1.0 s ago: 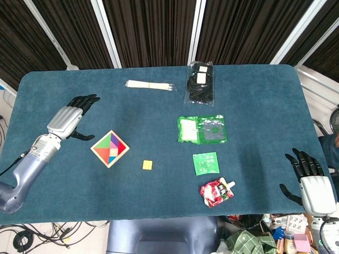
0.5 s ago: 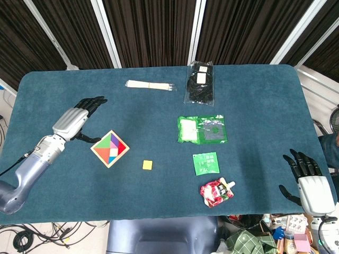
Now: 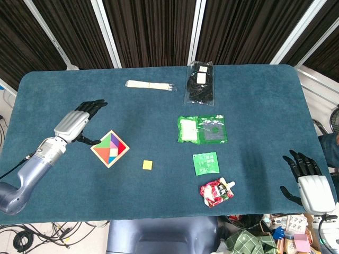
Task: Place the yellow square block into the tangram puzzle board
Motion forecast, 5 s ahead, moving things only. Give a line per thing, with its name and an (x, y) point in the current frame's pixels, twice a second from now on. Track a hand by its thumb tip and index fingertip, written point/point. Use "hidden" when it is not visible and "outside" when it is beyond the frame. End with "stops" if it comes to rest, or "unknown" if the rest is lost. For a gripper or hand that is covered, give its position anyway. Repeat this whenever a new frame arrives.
yellow square block: (147, 165) (147, 165) (147, 165) (147, 165) (147, 165) (148, 164) (147, 163) (144, 159) (139, 152) (117, 145) (107, 148)
left robot hand: (101, 141)/(108, 104) (118, 159)/(130, 125) (132, 176)/(143, 150) (142, 179)/(149, 158) (145, 173)/(150, 156) (146, 170)/(150, 158) (145, 169)/(149, 158) (142, 165)/(146, 154) (137, 158)/(141, 146) (115, 151)/(118, 139) (106, 153)/(108, 142)

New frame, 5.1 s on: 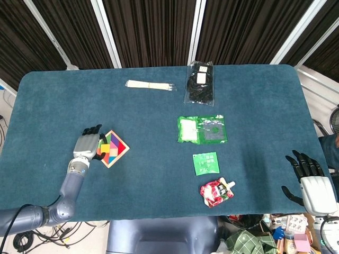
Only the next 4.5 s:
yellow square block: (105, 149) (111, 151) (113, 151) stops
left robot hand: (105, 153)/(106, 143) (111, 156)/(112, 146) (113, 157)/(114, 146) (113, 156)/(114, 146) (112, 156)/(114, 146) (113, 157)/(116, 146) (113, 153)/(116, 135) (110, 146)/(114, 116) (65, 156)/(66, 120) (29, 175)/(21, 138)

